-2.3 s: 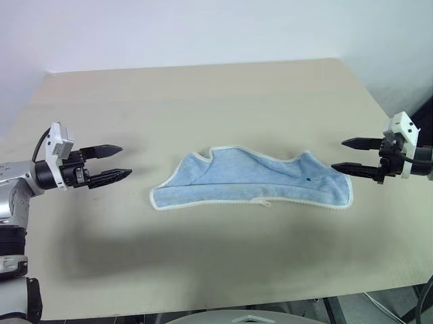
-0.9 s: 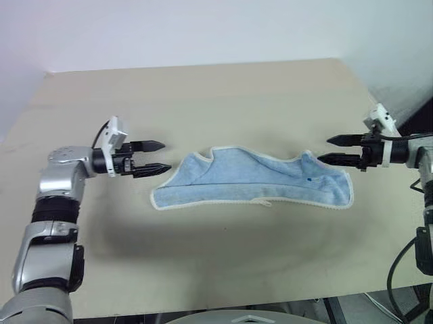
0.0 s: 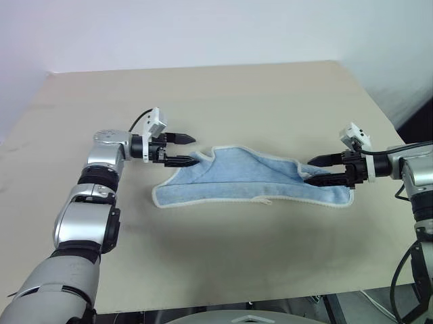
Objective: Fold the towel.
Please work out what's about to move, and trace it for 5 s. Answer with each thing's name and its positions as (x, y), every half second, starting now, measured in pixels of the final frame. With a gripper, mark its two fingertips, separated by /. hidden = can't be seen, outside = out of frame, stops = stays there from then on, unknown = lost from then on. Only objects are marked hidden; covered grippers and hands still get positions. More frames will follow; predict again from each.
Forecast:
light blue towel: (252, 179) (252, 179) (252, 179) (252, 178) (252, 178) (250, 168) (249, 159) (247, 143) (242, 116) (237, 110) (239, 100)
left gripper: (196, 140)/(200, 161) (202, 147)/(206, 167) (203, 150)/(207, 170) (203, 151)/(206, 166) (202, 153)/(204, 156) (190, 137)/(193, 140) (179, 122)/(181, 124) (168, 102)/(170, 103) (157, 74)/(159, 76) (147, 69)/(149, 71) (147, 57)/(150, 59)
right gripper: (307, 163)/(303, 181) (304, 166)/(302, 182) (303, 170)/(301, 179) (303, 174)/(301, 177) (303, 176)/(302, 179) (318, 152)/(317, 155) (334, 128)/(332, 130) (349, 103)/(347, 104) (362, 83)/(360, 84) (367, 77)/(365, 79) (367, 67)/(365, 69)

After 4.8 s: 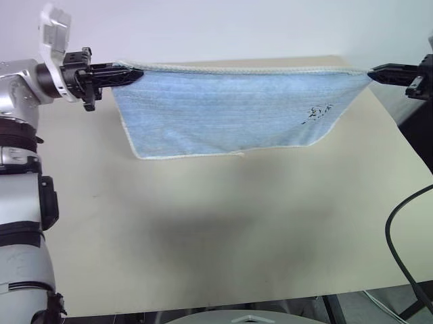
light blue towel: (237, 110) (242, 86) (241, 94) (242, 142) (237, 165) (230, 170) (228, 172) stops
left gripper: (142, 71)/(144, 73) (156, 36)/(158, 37) (154, 60)/(157, 61) (156, 131)/(159, 132) (149, 171)/(151, 172) (146, 179)/(148, 180) (152, 167)/(154, 168) (149, 159)/(153, 164) (139, 150)/(150, 165) (131, 144)/(140, 169) (144, 154)/(146, 185)
right gripper: (369, 72)/(367, 74) (365, 60)/(363, 61) (366, 68)/(364, 69) (351, 120)/(349, 122) (350, 157)/(348, 159) (339, 153)/(337, 155) (320, 141)/(318, 143) (312, 135)/(309, 138) (323, 134)/(313, 144) (338, 145)/(327, 153) (332, 161)/(326, 157)

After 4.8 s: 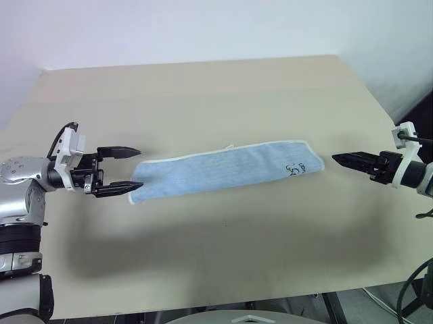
light blue towel: (227, 171) (226, 171) (224, 171) (219, 171) (214, 171) (206, 169) (200, 170) stops
left gripper: (141, 153)/(144, 184) (147, 155)/(149, 188) (152, 157)/(153, 190) (154, 157)/(156, 189) (156, 158)/(159, 190) (155, 161)/(157, 193) (152, 163)/(154, 194) (151, 163)/(154, 194) (151, 161)/(154, 192) (163, 159)/(166, 180) (179, 156)/(181, 166)
right gripper: (338, 159)/(332, 157) (322, 163)/(317, 158) (310, 163)/(306, 157) (303, 158)/(299, 153) (294, 153)/(292, 151) (266, 134)/(264, 132) (233, 146)/(231, 145) (227, 170)/(225, 169) (225, 168)/(216, 170) (242, 156)/(235, 158) (264, 141)/(261, 143)

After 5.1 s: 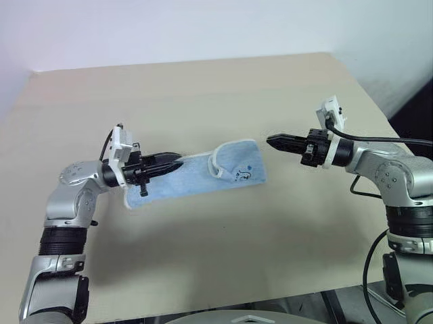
left gripper: (182, 156)/(184, 163) (205, 160)/(207, 162) (223, 164)/(225, 165) (217, 169)/(219, 169) (180, 178)/(183, 176) (144, 186)/(147, 183) (129, 195)/(133, 191) (138, 193)/(141, 186) (129, 198)/(132, 192) (135, 192)/(138, 186) (145, 186)/(148, 180)
right gripper: (269, 138)/(266, 140) (255, 150)/(253, 151) (242, 162)/(240, 163) (239, 166)/(237, 167) (246, 163)/(244, 164) (252, 161)/(251, 162) (254, 159)/(252, 160) (250, 157)/(248, 159) (247, 157)/(246, 158) stops

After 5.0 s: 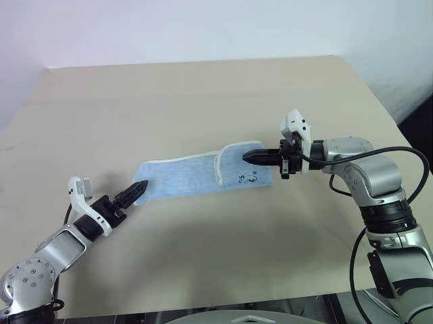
light blue towel: (205, 171) (206, 170) (211, 169) (224, 165) (237, 163) (239, 164) (241, 164) (243, 163) stops
left gripper: (145, 186)/(148, 180) (149, 187)/(151, 183) (160, 170)/(162, 168) (196, 150)/(198, 149) (245, 153)/(247, 153) (265, 163)/(267, 162) (272, 166)/(275, 165) (266, 150)/(282, 155) (250, 154)/(265, 160) (235, 158)/(247, 166) (256, 149)/(272, 156)
right gripper: (244, 157)/(242, 158) (243, 157)/(241, 158) (246, 157)/(245, 159) (261, 161)/(260, 163) (275, 165)/(274, 166) (278, 169)/(277, 171) (279, 173)/(277, 174) stops

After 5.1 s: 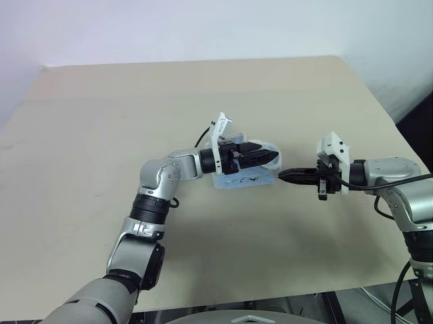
left gripper: (262, 146)/(279, 153) (264, 134)/(281, 139) (210, 119)/(222, 126) (207, 137)/(213, 142) (219, 146)/(222, 148) (232, 151)/(233, 152) (237, 155)/(239, 156) (234, 162)/(236, 164) (224, 149)/(230, 158) (202, 149)/(213, 169) (187, 157)/(201, 184)
right gripper: (279, 175)/(277, 176) (279, 174)/(277, 176) (275, 163)/(273, 164) (265, 158)/(264, 159) (255, 151)/(254, 152) (252, 147)/(250, 148) (246, 152)/(245, 154) (245, 160)/(243, 163) (254, 152)/(249, 161) (273, 150)/(261, 165) (286, 154)/(270, 169)

